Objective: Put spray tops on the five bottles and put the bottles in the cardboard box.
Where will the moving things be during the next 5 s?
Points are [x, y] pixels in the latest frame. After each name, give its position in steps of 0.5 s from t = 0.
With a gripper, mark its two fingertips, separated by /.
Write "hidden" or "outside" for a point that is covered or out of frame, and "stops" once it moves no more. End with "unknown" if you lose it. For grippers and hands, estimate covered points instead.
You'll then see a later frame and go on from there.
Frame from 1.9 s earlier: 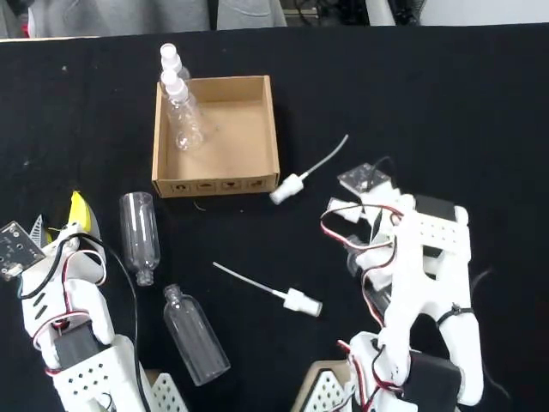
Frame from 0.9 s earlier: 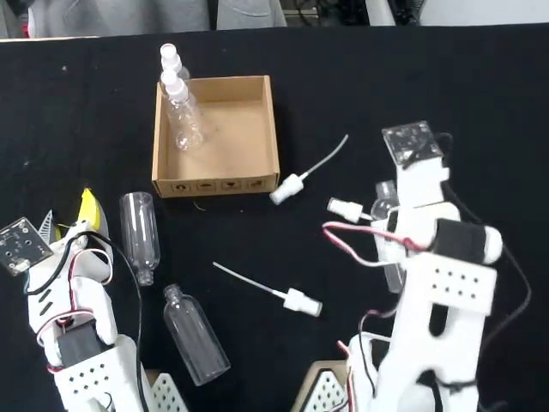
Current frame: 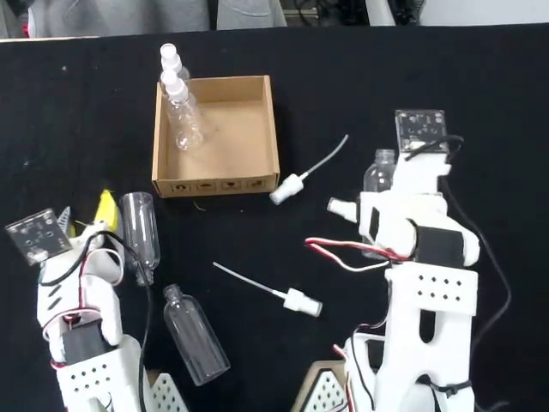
clear plastic bottle: [380, 207] [400, 211] [410, 214] [431, 218] stops
left gripper: [107, 189]/[70, 206] [177, 211]/[140, 214] [229, 238]/[190, 239] [277, 272]/[244, 262] [290, 302]/[280, 275] [301, 313]/[295, 286] [303, 315]/[301, 291] [300, 309]/[302, 289] [292, 288]/[292, 268] [288, 275]/[287, 256] [287, 267]/[283, 249]
right gripper: [365, 209]/[396, 209] [383, 210]/[414, 216] [393, 212]/[424, 220] [413, 214]/[443, 227] stops

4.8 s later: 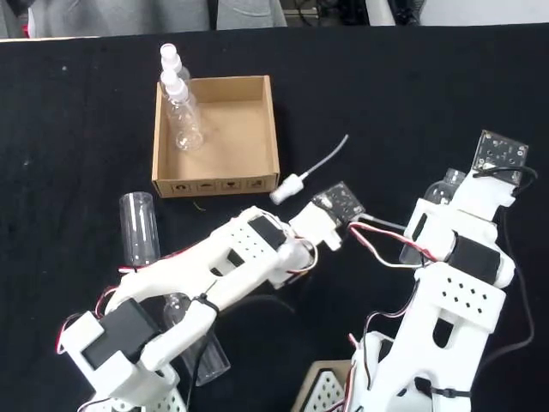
clear plastic bottle: [431, 219] [431, 219] [431, 219] [416, 215] [400, 212] [391, 209] [378, 203] [360, 201] [341, 204] [327, 206] [318, 209]
white spray top with tube: hidden hidden [260, 255] [254, 242] [245, 224] [226, 192] [200, 176] [187, 164] [179, 157] [178, 154] [172, 150]
left gripper: [288, 274]/[287, 254] [286, 257]/[278, 240] [284, 239]/[269, 227] [278, 213]/[257, 207] [268, 184]/[243, 186] [237, 153]/[214, 161] [198, 137]/[177, 146] [181, 129]/[161, 139] [166, 122]/[149, 136] [156, 120]/[143, 136] [142, 120]/[133, 136]
right gripper: [413, 215]/[443, 227] [413, 215]/[443, 227] [413, 215]/[443, 227] [399, 213]/[430, 223] [383, 211]/[415, 218] [374, 209]/[407, 212] [360, 204]/[395, 206] [342, 203]/[378, 202] [324, 207]/[359, 203] [310, 211]/[345, 204] [301, 215]/[335, 206]

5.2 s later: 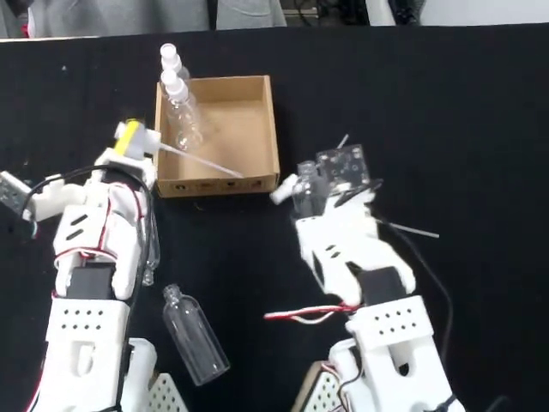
clear plastic bottle: [315, 211] [298, 220] [289, 225] [280, 230] [280, 230] [280, 230] [267, 224] [260, 218] [257, 215] stops
white spray top with tube: [168, 148] [164, 145] [174, 151] [184, 156] [201, 163] [214, 173] [219, 178] [219, 177] [218, 175] [225, 180] [235, 184]
left gripper: [135, 119]/[127, 136] [130, 119]/[124, 136] [143, 122]/[135, 138] [156, 125]/[146, 140] [175, 130]/[164, 144] [194, 137]/[181, 152] [202, 143]/[188, 157] [202, 143]/[188, 156] [204, 142]/[188, 155] [220, 143]/[194, 156] [237, 145]/[203, 161]
right gripper: [298, 217]/[332, 208] [282, 228]/[314, 215] [274, 233]/[305, 218] [265, 239]/[296, 221] [265, 239]/[296, 221] [264, 239]/[295, 221] [250, 232]/[281, 212] [242, 227]/[274, 206] [239, 224]/[272, 203] stops

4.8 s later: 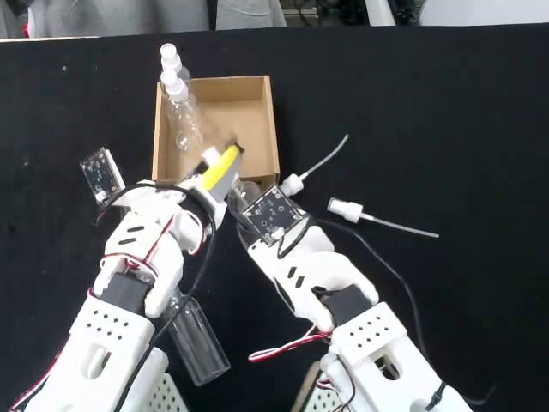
clear plastic bottle: [257, 215] [256, 214] [255, 212] [254, 210] [253, 208] [252, 205] [256, 198] [260, 194] [253, 210] [256, 213] [261, 213]
white spray top with tube: [235, 185] [234, 182] [233, 178] [232, 176] [231, 173] [233, 170] [242, 165] [248, 166] [236, 185] [248, 199] [261, 213]
left gripper: [238, 144]/[204, 161] [235, 145]/[200, 161] [233, 147]/[197, 161] [208, 137]/[174, 156] [189, 132]/[155, 153] [191, 135]/[155, 153] [192, 134]/[156, 151] [196, 136]/[160, 152] [217, 144]/[179, 156] [237, 158]/[198, 164] [255, 174]/[215, 175]
right gripper: [238, 224]/[272, 203] [237, 222]/[271, 200] [236, 219]/[269, 198] [235, 217]/[268, 195] [234, 214]/[268, 192] [233, 211]/[267, 189] [234, 201]/[271, 177] [235, 195]/[274, 169] [228, 214]/[264, 185] [230, 217]/[266, 189] [233, 219]/[269, 190]

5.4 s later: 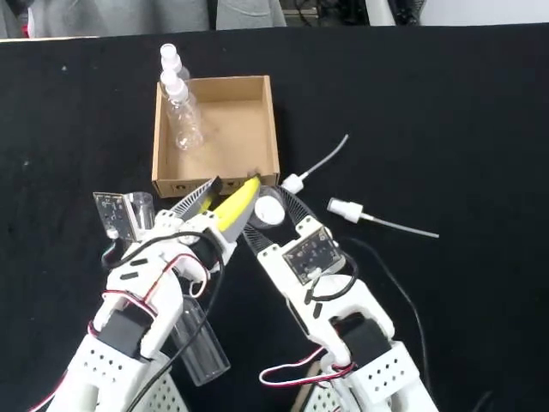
clear plastic bottle: [267, 209] [270, 207] [283, 201] [286, 200] [287, 200] [287, 200] [287, 200] [287, 200] [287, 200] [289, 203] [292, 207]
white spray top with tube: [268, 209] [273, 206] [285, 201] [289, 199] [289, 199] [289, 199] [289, 199] [289, 199] [289, 199] [291, 201] [293, 203]
left gripper: [258, 176]/[219, 177] [230, 160]/[190, 167] [211, 164]/[171, 173] [202, 174]/[162, 183] [203, 195]/[162, 201] [204, 223]/[161, 225] [194, 232]/[161, 232] [176, 237]/[161, 232] [168, 239]/[162, 233] stops
right gripper: [239, 215]/[276, 186] [245, 211]/[282, 185] [258, 205]/[296, 181] [261, 203]/[301, 180] [262, 203]/[301, 180] [262, 203]/[301, 180] [262, 203]/[301, 180] [262, 203]/[301, 180] [262, 203]/[301, 180] [264, 207]/[303, 183] [266, 211]/[306, 187]

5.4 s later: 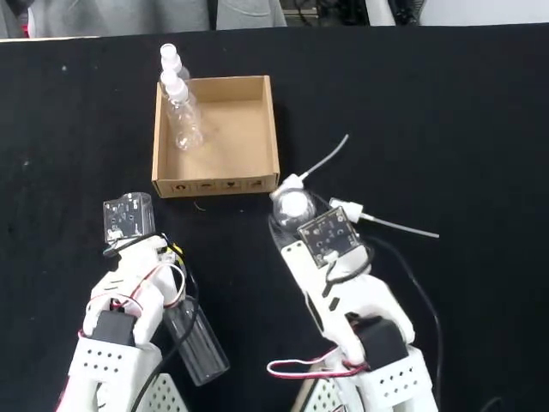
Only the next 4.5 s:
clear plastic bottle: [294, 209] [296, 207] [298, 205] [290, 193] [283, 179] [277, 163] [266, 148] [246, 136] [217, 134] [198, 137]
white spray top with tube: [294, 205] [297, 203] [300, 201] [291, 178] [282, 158] [276, 141] [264, 126] [243, 112] [213, 109] [194, 112]
right gripper: [269, 214]/[309, 191] [270, 210]/[312, 187] [272, 207]/[315, 184] [266, 197]/[307, 176] [260, 184]/[299, 164] [254, 167]/[293, 148] [243, 151]/[281, 133] [224, 139]/[261, 120] [195, 137]/[230, 117] [177, 141]/[211, 119]

